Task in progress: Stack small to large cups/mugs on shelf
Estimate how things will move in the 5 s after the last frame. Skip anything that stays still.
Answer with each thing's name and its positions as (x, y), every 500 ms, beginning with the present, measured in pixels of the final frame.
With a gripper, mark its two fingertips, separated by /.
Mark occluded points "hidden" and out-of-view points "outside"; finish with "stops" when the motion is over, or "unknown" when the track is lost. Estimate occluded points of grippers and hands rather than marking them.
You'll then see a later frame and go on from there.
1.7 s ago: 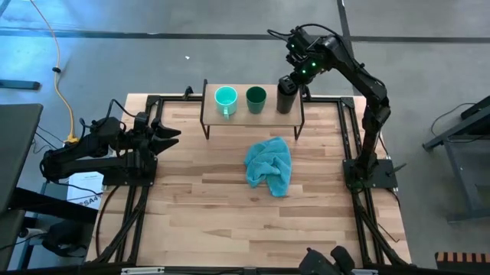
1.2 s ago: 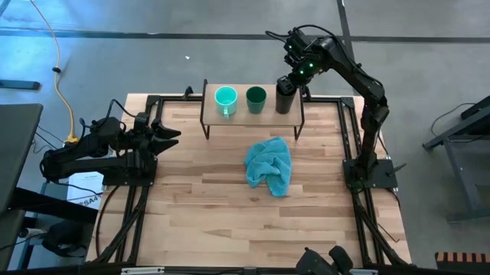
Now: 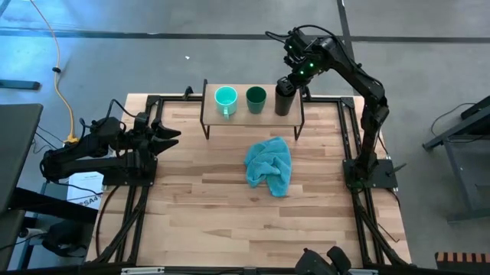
robot's right gripper: (290, 87)/(290, 87) (291, 86)/(291, 86) (289, 87)/(292, 85) (288, 88)/(292, 86) (288, 88)/(291, 86) (288, 88)/(291, 86) (288, 88)/(291, 86) (286, 89)/(293, 85) (286, 84)/(293, 80) (297, 77)/(303, 72) (322, 76)/(327, 68)

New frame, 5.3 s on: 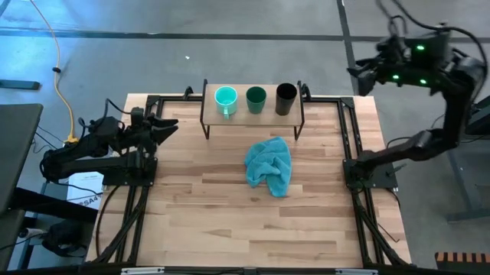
robot's right gripper: (346, 70)/(353, 64) (377, 84)/(382, 73) (398, 97)/(402, 85) (376, 106)/(380, 95) (353, 105)/(357, 95) (336, 114)/(337, 105) (328, 132)/(326, 122) (326, 139)/(324, 129) (321, 144)/(318, 134) (322, 148)/(320, 138) (333, 147)/(331, 136)

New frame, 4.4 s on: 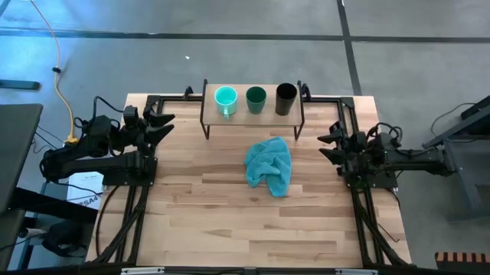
robot's left gripper: (175, 116)/(175, 125) (176, 117)/(175, 126) (176, 117)/(175, 126) (176, 116)/(175, 125) (176, 117)/(176, 126) (176, 117)/(176, 126) (176, 117)/(176, 126) (176, 117)/(176, 126) (177, 119)/(177, 130) (178, 125)/(177, 137) (177, 120)/(177, 132)
robot's right gripper: (319, 149)/(317, 139) (330, 147)/(328, 136) (338, 148)/(336, 137) (340, 150)/(338, 138) (340, 150)/(338, 139) (330, 157)/(327, 146) (312, 160)/(310, 151) (308, 163)/(307, 154) stops

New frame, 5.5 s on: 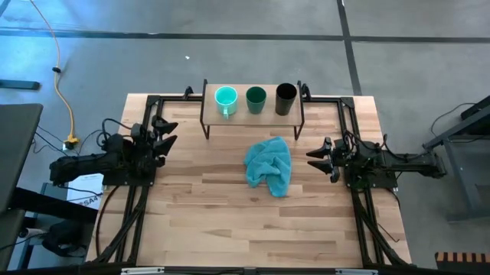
robot's left gripper: (178, 124)/(177, 135) (179, 129)/(178, 142) (191, 139)/(192, 151) (195, 148)/(195, 160) (196, 150)/(196, 162) (196, 150)/(196, 162) (196, 151)/(196, 162) (198, 154)/(197, 165) (200, 159)/(199, 170) (198, 150)/(197, 162) (189, 143)/(188, 156)

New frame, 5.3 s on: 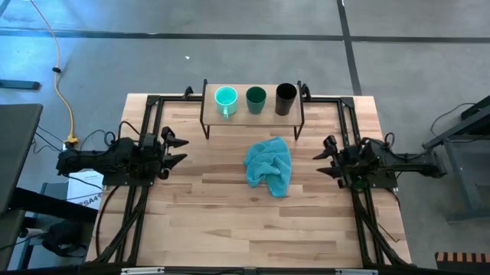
robot's left gripper: (189, 143)/(187, 155) (191, 146)/(190, 158) (191, 147)/(190, 158) (191, 147)/(190, 159) (191, 147)/(190, 159) (192, 147)/(190, 159) (193, 152)/(192, 164) stops

